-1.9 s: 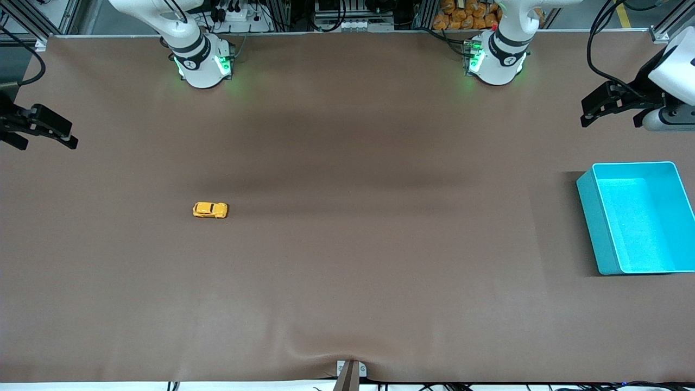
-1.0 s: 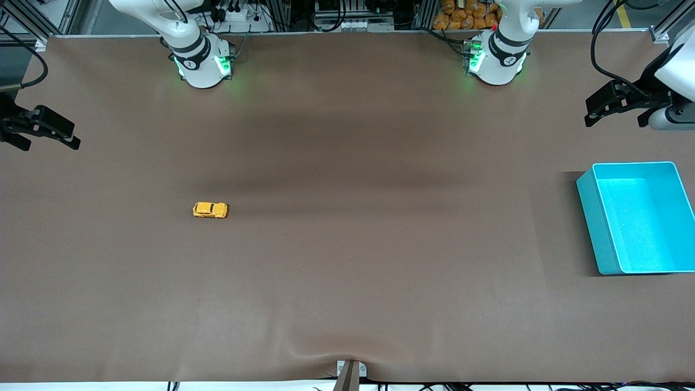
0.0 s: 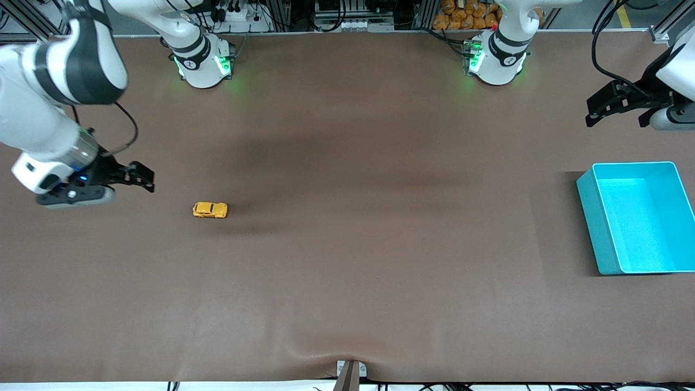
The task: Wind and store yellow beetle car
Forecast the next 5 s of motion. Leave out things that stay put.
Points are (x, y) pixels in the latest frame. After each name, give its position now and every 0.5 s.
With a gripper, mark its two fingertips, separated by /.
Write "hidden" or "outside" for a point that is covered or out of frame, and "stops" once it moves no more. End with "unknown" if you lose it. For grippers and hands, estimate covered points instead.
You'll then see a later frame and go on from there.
yellow beetle toy car: (211, 211) (211, 211) (211, 211) (211, 211) (211, 211) (211, 211) (211, 211) (208, 211) (202, 211) (191, 211) (178, 211)
robot's right gripper: (115, 194)/(152, 189) (148, 205)/(182, 199) (169, 210)/(199, 199) (182, 218)/(200, 196) (202, 215)/(211, 193) (206, 217)/(211, 198) (206, 215)/(209, 204) (204, 215)/(207, 204) (199, 215)/(202, 204) (189, 215)/(192, 204) (174, 215)/(177, 204)

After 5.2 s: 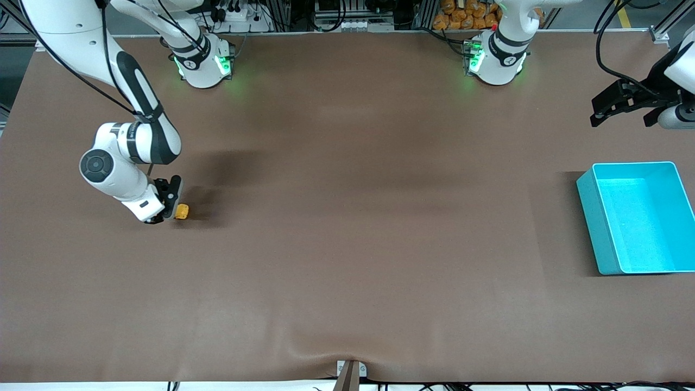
yellow beetle toy car: (173, 211) (186, 213) (251, 217) (357, 222) (463, 228) (516, 228) (527, 227) stops
robot's left gripper: (594, 123)/(643, 122) (596, 123)/(644, 122) (596, 123)/(644, 123) (596, 123)/(644, 123) (596, 123)/(645, 123) (596, 123)/(645, 123) (593, 128)/(641, 127) (574, 171)/(617, 169) (575, 218)/(609, 212) (560, 224)/(591, 213) (540, 218)/(567, 203)
robot's right gripper: (167, 215)/(170, 204) (155, 218)/(161, 199) (126, 220)/(136, 190) (122, 218)/(132, 189) (120, 218)/(131, 189) (104, 225)/(118, 195) (55, 222)/(83, 190) (21, 202)/(66, 180) outside/(42, 171) outside/(27, 163) outside/(43, 166)

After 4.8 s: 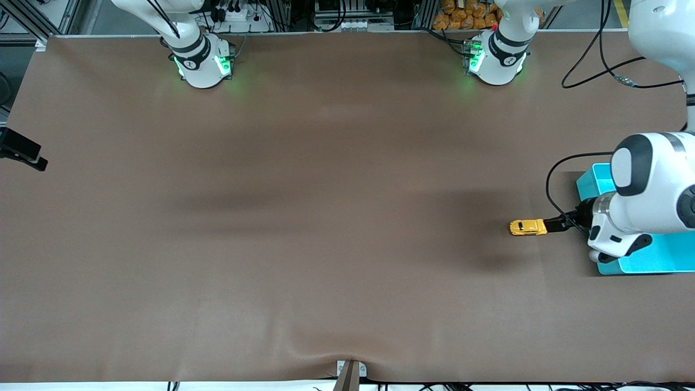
yellow beetle toy car: (528, 227) (528, 227) (528, 227) (528, 227) (528, 227) (527, 228) (528, 231) (535, 235) (554, 234) (587, 229) (627, 225)
robot's left gripper: (546, 223)/(576, 210) (531, 212)/(555, 195) (526, 218)/(542, 196) (531, 228)/(536, 201) (537, 237)/(535, 209) (532, 241)/(530, 216) (526, 237)/(526, 224) (533, 245)/(534, 231) (551, 240)/(554, 226) (582, 237)/(589, 224) (621, 229)/(632, 219)
robot's right gripper: outside/(43, 166) outside/(45, 162) (3, 154)/(52, 155) (10, 154)/(58, 155) stops

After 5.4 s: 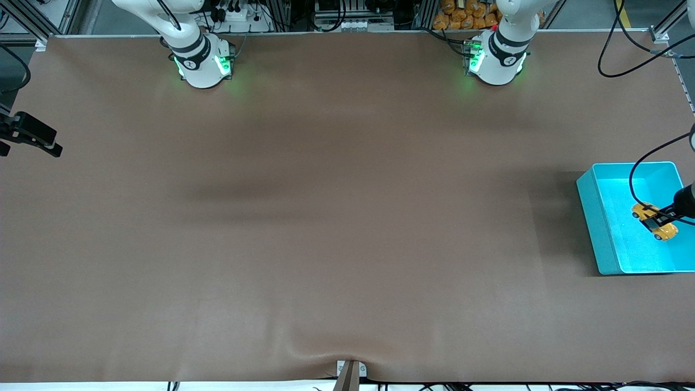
yellow beetle toy car: (655, 222) (648, 224) (638, 223) (634, 222) stops
robot's left gripper: (646, 224)/(660, 217) (640, 226)/(655, 222) (627, 224)/(643, 223) (625, 221)/(640, 220) (636, 222)/(670, 220) (638, 201)/(677, 201) (583, 192)/(622, 190) (561, 178)/(602, 174) (574, 149)/(618, 146) (586, 132)/(632, 133) (595, 126)/(642, 127)

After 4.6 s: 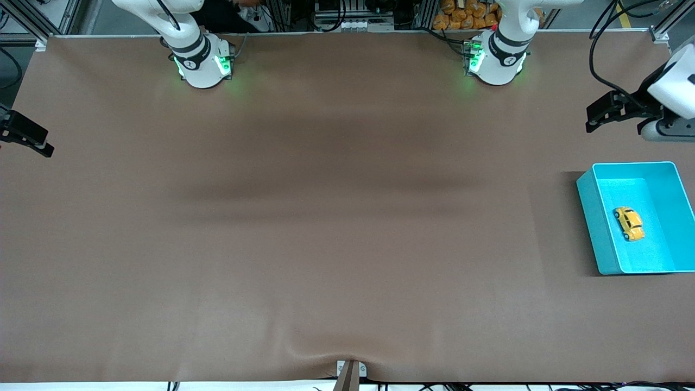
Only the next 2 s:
robot's left gripper: (589, 129)/(636, 131) (597, 126)/(644, 127) stops

